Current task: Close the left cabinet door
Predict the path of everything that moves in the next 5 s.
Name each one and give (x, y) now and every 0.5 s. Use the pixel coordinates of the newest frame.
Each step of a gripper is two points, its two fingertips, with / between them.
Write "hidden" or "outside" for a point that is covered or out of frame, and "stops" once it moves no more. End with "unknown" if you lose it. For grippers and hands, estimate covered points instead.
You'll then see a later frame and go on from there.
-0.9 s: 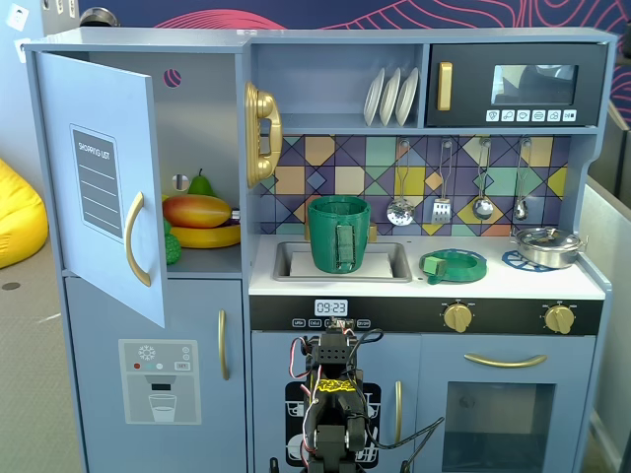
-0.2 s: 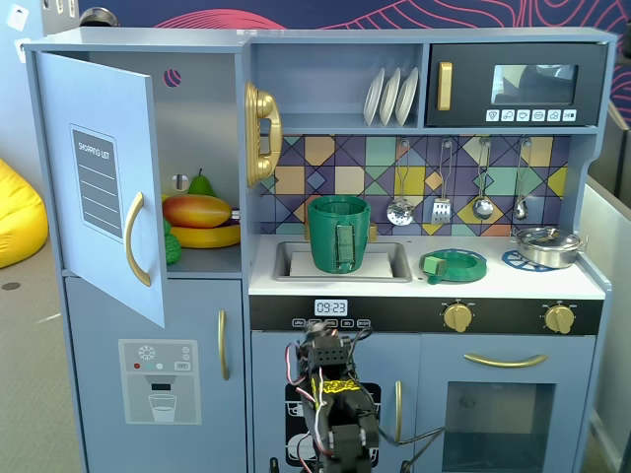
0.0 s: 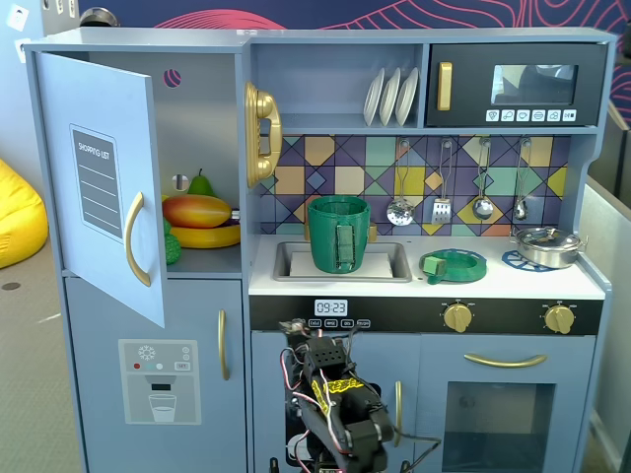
blue cabinet door with shopping list: (104, 183) (104, 183) (104, 183) (104, 183) (106, 183) (118, 176) (137, 166) (144, 162) stops
gripper: (315, 422)/(315, 423) (245, 370)/(245, 370) (190, 316)/(190, 316) (149, 282)/(148, 282) (96, 273)/(96, 273) (123, 253)/(123, 253) (184, 225)/(184, 225) (210, 221)/(209, 221) (277, 272)/(277, 272) (340, 369)/(340, 369) (349, 430)/(349, 430)

